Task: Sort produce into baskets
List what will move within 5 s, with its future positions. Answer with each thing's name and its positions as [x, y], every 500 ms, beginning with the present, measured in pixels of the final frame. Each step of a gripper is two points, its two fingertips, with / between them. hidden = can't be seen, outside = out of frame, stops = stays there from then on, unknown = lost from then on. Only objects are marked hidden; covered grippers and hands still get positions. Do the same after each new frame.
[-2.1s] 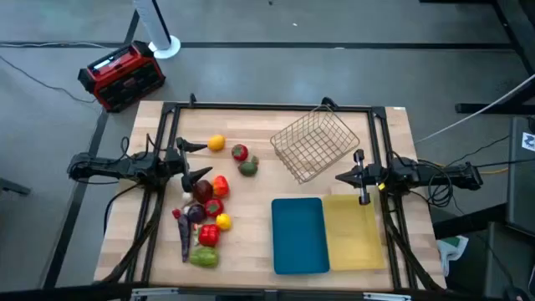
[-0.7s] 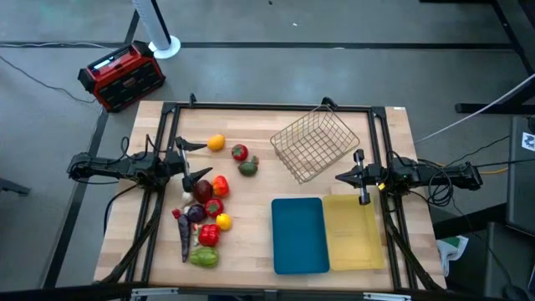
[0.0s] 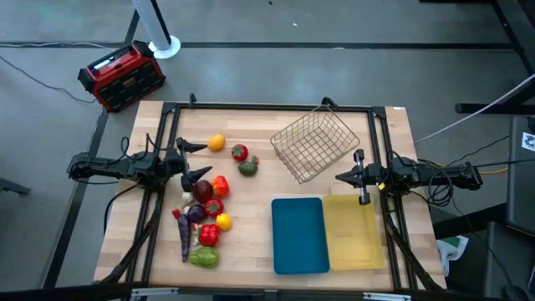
red-orange apple: [220, 186] [220, 186] [220, 186] [220, 186] [220, 186] [220, 186] [220, 186] [222, 188] [225, 189] [244, 186] [272, 196]
robot's left gripper: [208, 147]/[213, 168] [209, 149]/[212, 166] [208, 146]/[210, 161] [213, 143]/[218, 160] [225, 148]/[233, 167] [224, 163]/[230, 183] [219, 173]/[224, 192] [219, 180]/[225, 198] [222, 181]/[227, 197] [240, 180]/[245, 195] [272, 186]/[275, 200]
robot's right gripper: [336, 177]/[336, 177] [336, 176]/[336, 176] [336, 174]/[336, 174] [336, 170]/[336, 161] stops

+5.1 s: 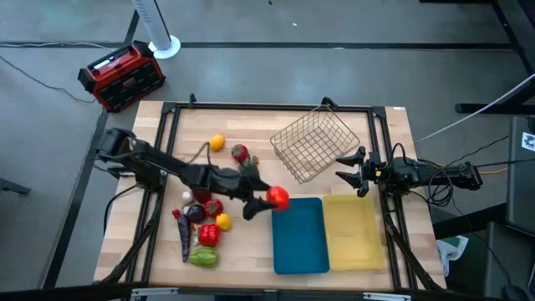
red-orange apple: [278, 198] [278, 207] [279, 216] [279, 217] [300, 224] [311, 226] stops
dark green avocado: [247, 168] [247, 168] [247, 168] [247, 168] [247, 168] hidden hidden hidden hidden [247, 168] [265, 171]
robot's left gripper: [275, 193]/[277, 208] [277, 208]/[278, 224] [277, 207]/[278, 226] [277, 209]/[276, 228] [281, 206]/[279, 227] [284, 181]/[282, 204] [269, 168]/[271, 189] [250, 159]/[257, 178] [246, 159]/[253, 176] [247, 163]/[251, 175] [261, 166]/[266, 176]

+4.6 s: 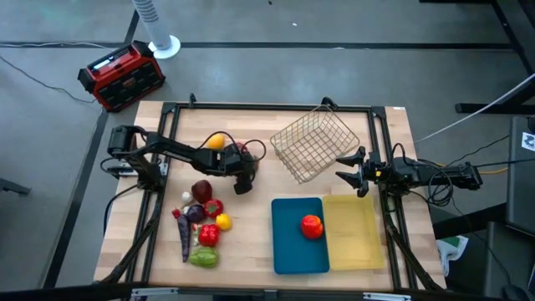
dark green avocado: [248, 168] [269, 172] [278, 207] [281, 215] [284, 221] stops
robot's left gripper: [247, 163]/[251, 174] [269, 171]/[273, 181] [279, 203]/[281, 214] [282, 213]/[283, 224] [281, 208]/[283, 221] [281, 205]/[280, 221] [257, 157]/[263, 171] [242, 140]/[251, 151] [242, 139]/[250, 151] [239, 139]/[247, 155] [239, 138]/[246, 157]

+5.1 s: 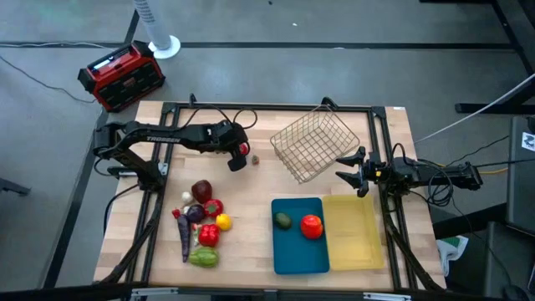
red tomato: [240, 150] [242, 149] [255, 158] [267, 168] [280, 200] [286, 221] [287, 223] [288, 225] [288, 224] [288, 254] [288, 260]
robot's left gripper: [238, 137]/[245, 155] [236, 141]/[244, 157] [238, 144]/[245, 156] [265, 158]/[271, 172] [281, 195]/[284, 211] [289, 218]/[291, 235] [290, 218]/[291, 235] [291, 220]/[291, 236] [292, 219]/[291, 236] [294, 207]/[293, 228] [285, 170]/[287, 191]

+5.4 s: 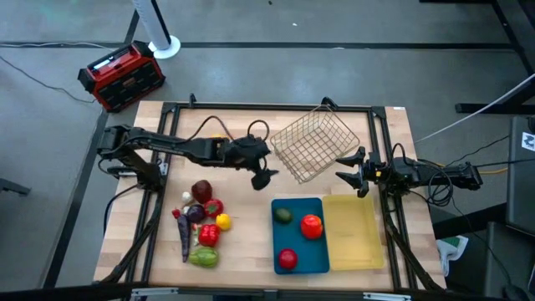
small strawberry: hidden hidden hidden hidden hidden hidden [280, 208] [281, 216] [281, 231] [280, 240] [280, 240]
robot's left gripper: [270, 153]/[277, 171] [255, 150]/[265, 165] [251, 149]/[261, 163] [251, 154]/[258, 163] [256, 165]/[260, 169] [276, 181]/[279, 186] [281, 207]/[283, 213] [282, 202]/[285, 210] [277, 206]/[278, 215] [240, 214]/[241, 224] [217, 207]/[219, 217]

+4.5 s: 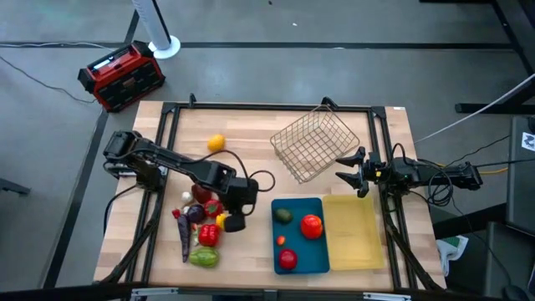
robot's left gripper: [240, 214]/[241, 224] [217, 207]/[219, 217] [215, 206]/[217, 217] [211, 204]/[213, 215] [213, 203]/[213, 213] [226, 206]/[226, 217] [230, 207]/[230, 217] [225, 215]/[227, 225] [215, 228]/[215, 240] [210, 229]/[208, 251] [212, 223]/[212, 245]

